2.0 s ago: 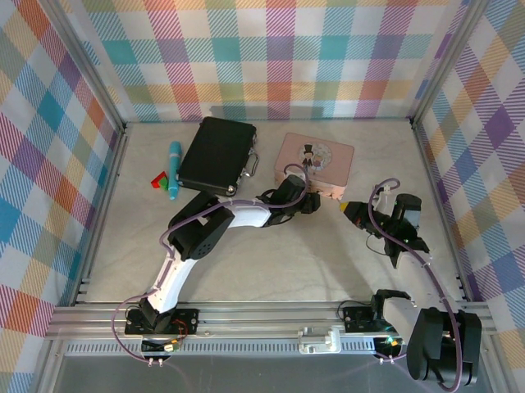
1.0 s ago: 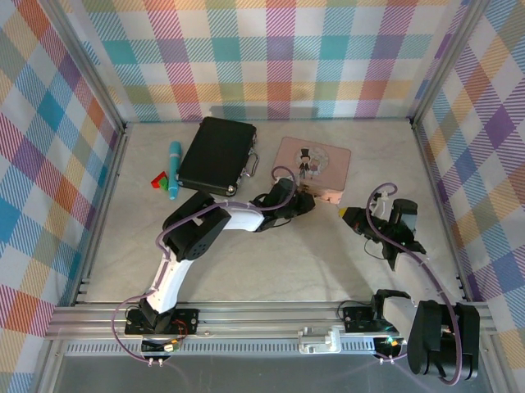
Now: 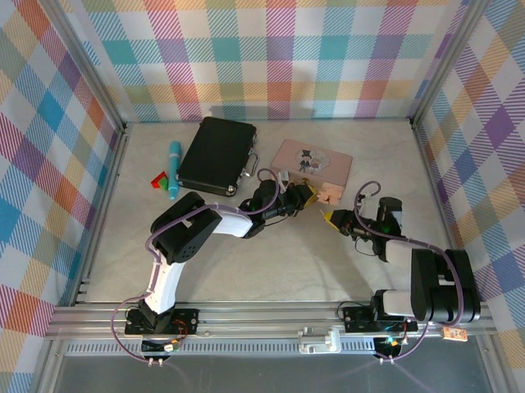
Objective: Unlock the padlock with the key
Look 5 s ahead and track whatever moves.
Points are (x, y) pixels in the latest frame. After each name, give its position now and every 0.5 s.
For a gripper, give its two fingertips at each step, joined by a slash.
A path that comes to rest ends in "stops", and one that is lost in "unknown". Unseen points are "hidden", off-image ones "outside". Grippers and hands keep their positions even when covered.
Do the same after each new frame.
small metal key: (322, 213) (320, 205) (317, 202) (318, 205) (317, 205) (316, 204) (315, 202) (312, 197) (311, 194) stops
robot's right gripper: (326, 216)/(326, 216) (323, 206)/(323, 206) (319, 206)/(319, 206) (321, 208)/(321, 208) (320, 209)/(320, 209) (319, 207)/(319, 207) (318, 204)/(318, 205) (315, 201)/(315, 201) (312, 197)/(312, 198) (311, 194)/(313, 198) (317, 197)/(321, 201)

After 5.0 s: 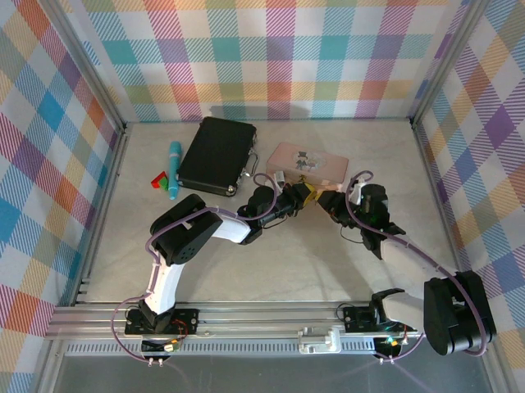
small brass padlock: (305, 183) (305, 183) (305, 179) (309, 179) (309, 183) (305, 204) (301, 205) hidden hidden hidden hidden
small metal key: (314, 192) (313, 192) (313, 191) (317, 189) (318, 192) (310, 215) (304, 217) hidden hidden hidden hidden
robot's left gripper: (313, 190)/(314, 189) (312, 189)/(313, 188) (313, 185)/(313, 183) (318, 183)/(319, 183) (316, 188)/(317, 187) (308, 209)/(309, 208) (286, 215)/(295, 205) (249, 196)/(260, 184) (253, 201)/(262, 189) (257, 201)/(266, 189) (269, 204)/(274, 196)
robot's right gripper: (317, 197)/(321, 201) (316, 197)/(316, 197) (315, 194)/(315, 194) (320, 195)/(319, 195) (321, 190)/(324, 200) (326, 197)/(337, 203) (312, 212)/(325, 213) (292, 215)/(306, 211) (300, 219)/(310, 214) (300, 218)/(305, 215) (295, 216)/(297, 215)

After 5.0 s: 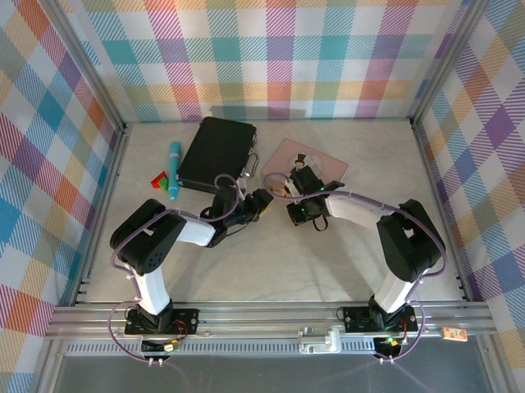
small brass padlock: hidden (290, 198) (290, 198) (290, 199) (290, 199) (288, 199) (283, 199) (275, 201) (270, 213) (264, 224) (265, 234)
small metal key: hidden (292, 210) (292, 212) (293, 214) (293, 215) (293, 214) (289, 210) (282, 208) (275, 221) (267, 233) (264, 235)
robot's left gripper: (268, 204)/(274, 196) (283, 201)/(288, 194) (289, 202)/(292, 199) (291, 200)/(292, 200) (290, 200)/(290, 200) (287, 198)/(287, 198) (282, 199)/(283, 198) (271, 191)/(271, 191) (263, 191)/(263, 191) (259, 212)/(259, 212) (259, 224)/(267, 220)
robot's right gripper: (295, 216)/(297, 215) (292, 219)/(294, 218) (291, 220)/(293, 219) (289, 221)/(295, 219) (311, 194)/(331, 200) (326, 191)/(343, 203) (328, 192)/(341, 205) (331, 191)/(343, 205) (332, 190)/(349, 203) (344, 185)/(368, 195) (351, 192)/(377, 201)

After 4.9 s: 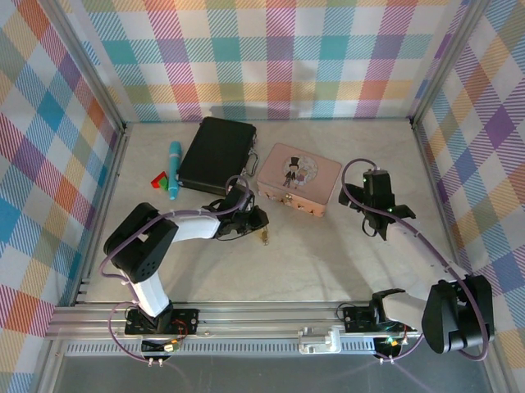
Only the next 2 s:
small metal key: (265, 239) (263, 227) stops
robot's left gripper: (262, 222)/(266, 221) (243, 219)/(266, 209) (212, 196)/(239, 186) (157, 206)/(186, 196) (151, 208)/(180, 202)
robot's right gripper: (349, 192)/(375, 201) (362, 191)/(388, 199) (354, 188)/(381, 192) (350, 189)/(377, 191) (350, 187)/(377, 189)

